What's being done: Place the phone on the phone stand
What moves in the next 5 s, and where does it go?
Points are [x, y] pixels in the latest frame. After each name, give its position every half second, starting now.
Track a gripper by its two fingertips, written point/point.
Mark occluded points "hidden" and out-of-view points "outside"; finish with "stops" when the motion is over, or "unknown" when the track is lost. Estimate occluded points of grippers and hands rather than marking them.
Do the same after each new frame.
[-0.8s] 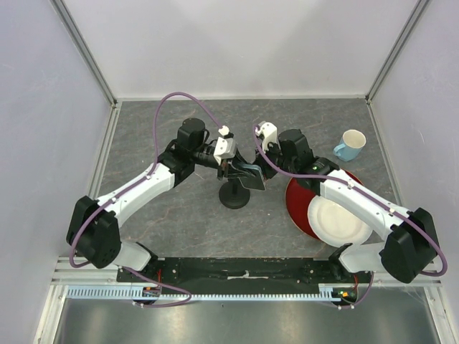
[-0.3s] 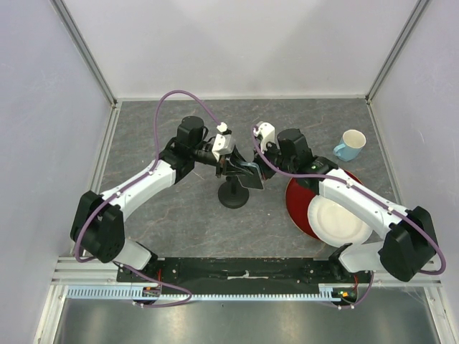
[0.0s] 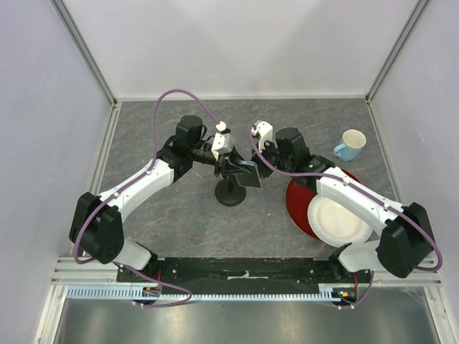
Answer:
dark phone with light blue case: [245, 173] [244, 171] [244, 165] [245, 158] hidden hidden [235, 168] [235, 172] [234, 173] [232, 172] [231, 166]
black round-base phone stand: [231, 186] [230, 185] [231, 182] [234, 176] [226, 168] [223, 168] [222, 172] [225, 175] [230, 180] [231, 183] [228, 179]
robot's left gripper: [251, 170]/[251, 171] [246, 165]/[245, 166] [243, 162]/[243, 163] [243, 155]/[244, 155] [230, 140]/[231, 140] [231, 149]/[232, 150] [240, 166]/[241, 167] [240, 168]/[240, 169] [241, 171]/[242, 172] [236, 163]/[236, 164] [233, 152]/[234, 153]
robot's right gripper: [247, 166]/[247, 166] [243, 164]/[243, 164] [248, 162]/[248, 162] [254, 161]/[254, 161] [234, 168]/[234, 168] [262, 139]/[276, 136] [249, 164]/[257, 147] [245, 177]/[248, 160] [237, 179]/[237, 168] [234, 171]/[234, 168] [237, 162]/[241, 158]

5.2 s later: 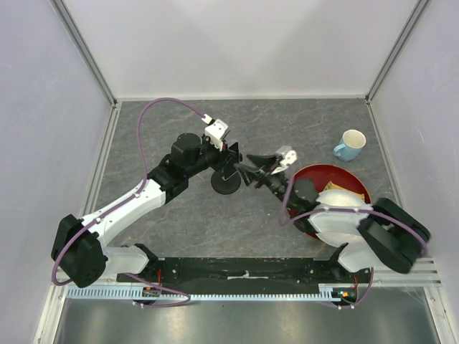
dark phone with light blue case: [230, 161] [233, 164] [226, 159] hidden [154, 138] [156, 134] [158, 132] [158, 131] [158, 131] hidden [157, 129]
black round-base phone stand: [227, 176] [230, 176] [222, 173] [184, 166] [164, 159] [162, 153] [162, 150] [162, 150] [162, 150] hidden [162, 150]
robot's left gripper: [233, 151]/[234, 151] [239, 157]/[240, 158] [233, 152]/[234, 153] [181, 135]/[183, 135] [150, 127]/[151, 127] [152, 122]/[153, 122] [155, 121]/[156, 121] [146, 119]/[163, 116] [139, 115]/[155, 112] [191, 119]/[208, 128] [217, 141]/[234, 160]
robot's right gripper: [236, 162]/[247, 154] [259, 151]/[271, 140] [262, 152]/[273, 141] [261, 153]/[272, 142] [261, 153]/[271, 143] [260, 154]/[271, 145] [259, 155]/[270, 146] [259, 155]/[270, 146] [259, 154]/[270, 145] [290, 134]/[309, 138] [329, 138]/[354, 149]

